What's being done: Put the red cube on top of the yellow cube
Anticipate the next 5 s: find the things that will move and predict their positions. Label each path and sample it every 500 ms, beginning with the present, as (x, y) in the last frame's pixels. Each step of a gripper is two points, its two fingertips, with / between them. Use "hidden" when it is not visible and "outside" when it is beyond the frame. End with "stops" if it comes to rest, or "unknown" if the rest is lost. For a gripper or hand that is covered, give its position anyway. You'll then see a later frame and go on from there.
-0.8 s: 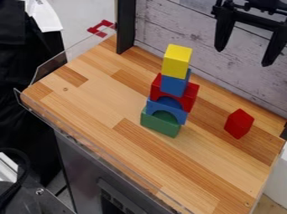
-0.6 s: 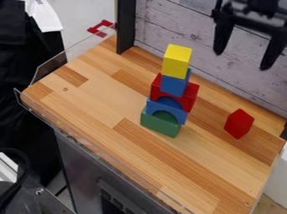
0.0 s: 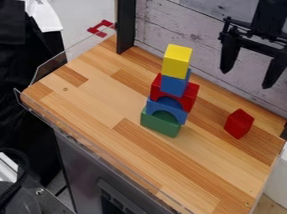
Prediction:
red cube: (239, 123) (239, 123) (239, 123) (239, 123) (240, 124) (241, 125) (243, 127) hidden hidden hidden (213, 0)
black robot gripper: (224, 73)/(266, 88) (222, 86)/(260, 104) (221, 97)/(257, 115) (220, 107)/(255, 126) (221, 115)/(253, 133) (224, 121)/(252, 135) (228, 127)/(251, 138) outside outside outside outside

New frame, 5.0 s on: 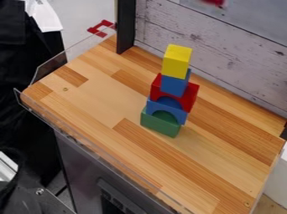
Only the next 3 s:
red cube: (213, 0) (191, 17) (179, 25) (182, 32) (183, 41) stops
black robot gripper: outside (171, 19)/(206, 25) (159, 30)/(191, 34) (162, 37)/(194, 41) (158, 46)/(197, 50) (157, 24)/(205, 28) outside

